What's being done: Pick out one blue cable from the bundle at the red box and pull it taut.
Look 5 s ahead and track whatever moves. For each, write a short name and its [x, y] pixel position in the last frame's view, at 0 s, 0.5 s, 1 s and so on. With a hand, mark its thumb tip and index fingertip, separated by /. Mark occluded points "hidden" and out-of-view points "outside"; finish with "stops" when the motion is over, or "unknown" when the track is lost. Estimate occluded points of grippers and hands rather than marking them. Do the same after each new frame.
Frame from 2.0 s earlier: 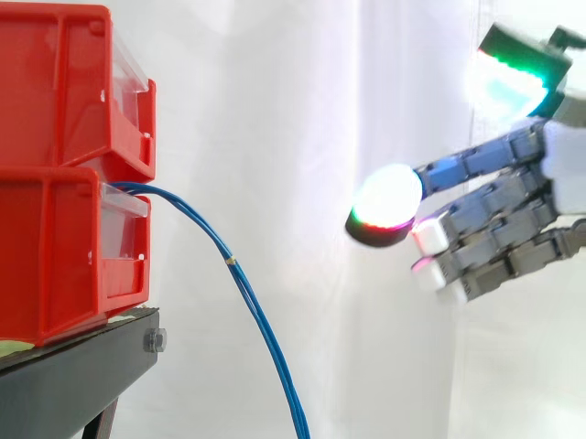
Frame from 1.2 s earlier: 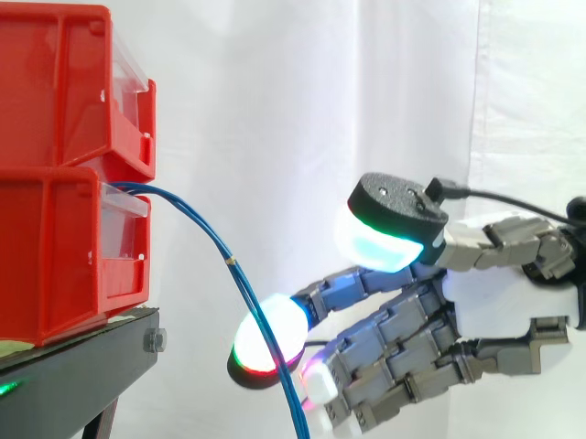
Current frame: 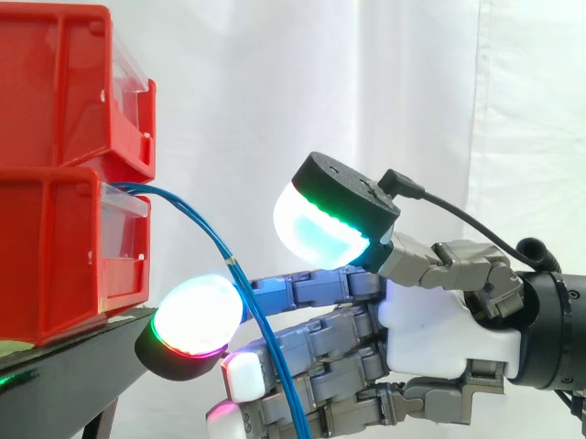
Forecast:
blue cable with tape marks: [244, 282] [244, 282] [255, 281] [268, 276] [274, 275] [263, 278] [268, 272] [278, 262] [292, 260] [308, 263] [322, 259]
plain blue cable: [242, 284] [244, 284] [254, 282] [266, 277] [272, 276] [261, 280] [265, 275] [275, 264] [289, 261] [306, 264] [320, 260]
plain blue cable: [244, 279] [245, 279] [255, 277] [266, 272] [271, 269] [261, 272] [264, 265] [273, 253] [286, 252] [302, 257] [315, 254]
five-fingered robot hand: [299, 238]/[196, 309] [293, 260]/[216, 308] [294, 258]/[231, 300] [296, 241]/[235, 284] [298, 240]/[236, 278] [284, 270]/[229, 289] [293, 242]/[225, 272] [292, 235]/[223, 249] [302, 238]/[230, 255] [320, 247]/[244, 280] [323, 237]/[250, 270]

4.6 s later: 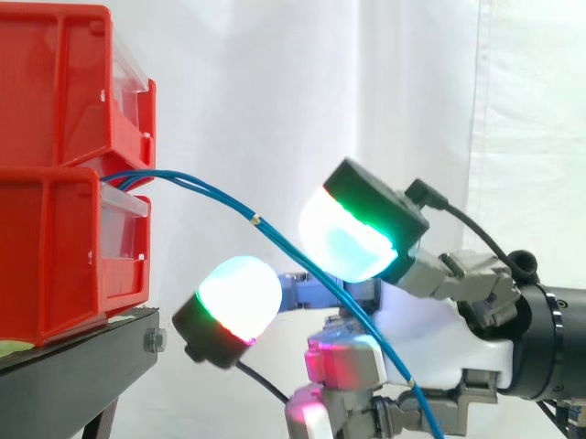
blue cable with tape marks: [311, 263] [324, 258] [337, 252] [350, 244] [360, 228] [363, 220] [349, 220] [349, 212] [356, 218] [360, 223] [368, 222]
plain blue cable: [309, 264] [323, 259] [336, 254] [348, 246] [358, 230] [360, 222] [348, 220] [347, 213] [353, 218] [357, 223] [363, 220]
plain blue cable: [305, 258] [317, 253] [330, 247] [342, 240] [352, 222] [354, 212] [340, 212] [341, 205] [346, 210] [350, 216] [353, 212]
five-fingered robot hand: [324, 249]/[246, 285] [323, 234]/[251, 267] [322, 220]/[255, 248] [325, 202]/[261, 230] [338, 176]/[272, 213] [338, 176]/[288, 204] [348, 194]/[294, 205] [355, 188]/[300, 201] [344, 178]/[297, 207] [346, 188]/[304, 209] [357, 190]/[313, 209]

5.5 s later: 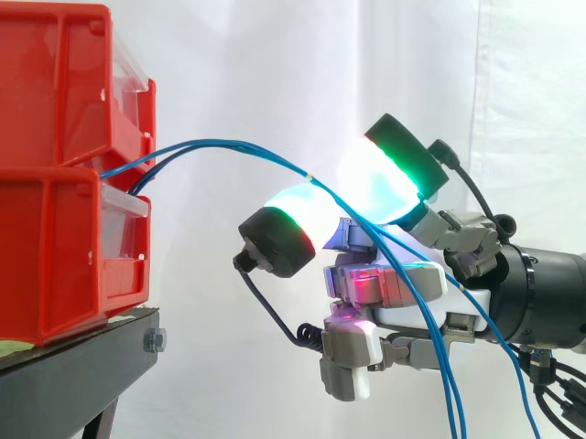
blue cable with tape marks: [377, 229] [341, 213] [344, 217] [349, 216] [354, 215] [359, 214] [358, 215] [354, 215] [353, 213] [350, 214] [346, 217]
plain blue cable: [352, 214] [339, 212] [341, 215] [346, 211] [348, 208] [334, 217] [318, 223] [309, 227] [309, 227] [301, 238] [289, 256]
plain blue cable: [343, 206] [331, 202] [334, 205] [338, 201] [340, 197] [325, 205] [308, 216] [299, 223] [299, 223] [289, 230] [273, 241]
five-fingered robot hand: [359, 190]/[309, 209] [341, 190]/[300, 203] [349, 201]/[308, 211] [348, 191]/[315, 211] [349, 187]/[321, 209] [370, 227]/[325, 209] [384, 222]/[324, 211] [361, 181]/[316, 209] [343, 172]/[313, 206] [340, 177]/[311, 207] [334, 187]/[309, 209]

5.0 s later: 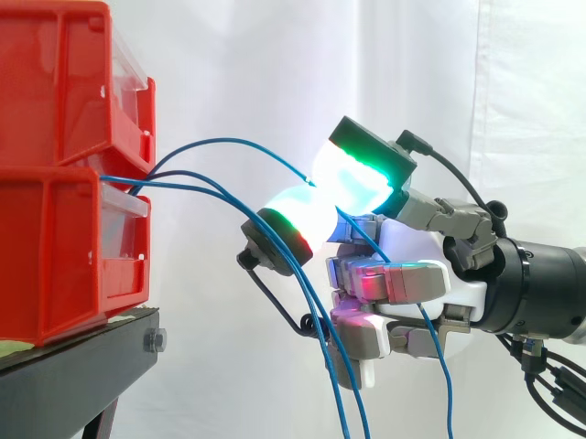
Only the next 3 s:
blue cable with tape marks: [346, 217] [344, 218] [359, 226] [372, 237] [368, 252] [366, 254] [368, 247]
plain blue cable: [289, 256] [287, 257] [214, 284] [196, 297] [175, 303] [154, 307] [151, 306]
plain blue cable: [273, 241] [271, 241] [281, 247] stops
five-fingered robot hand: [334, 187]/[309, 209] [336, 189]/[309, 212] [350, 198]/[327, 224] [366, 212]/[344, 241] [386, 247]/[362, 274] [399, 261]/[373, 286] [400, 253]/[373, 279]

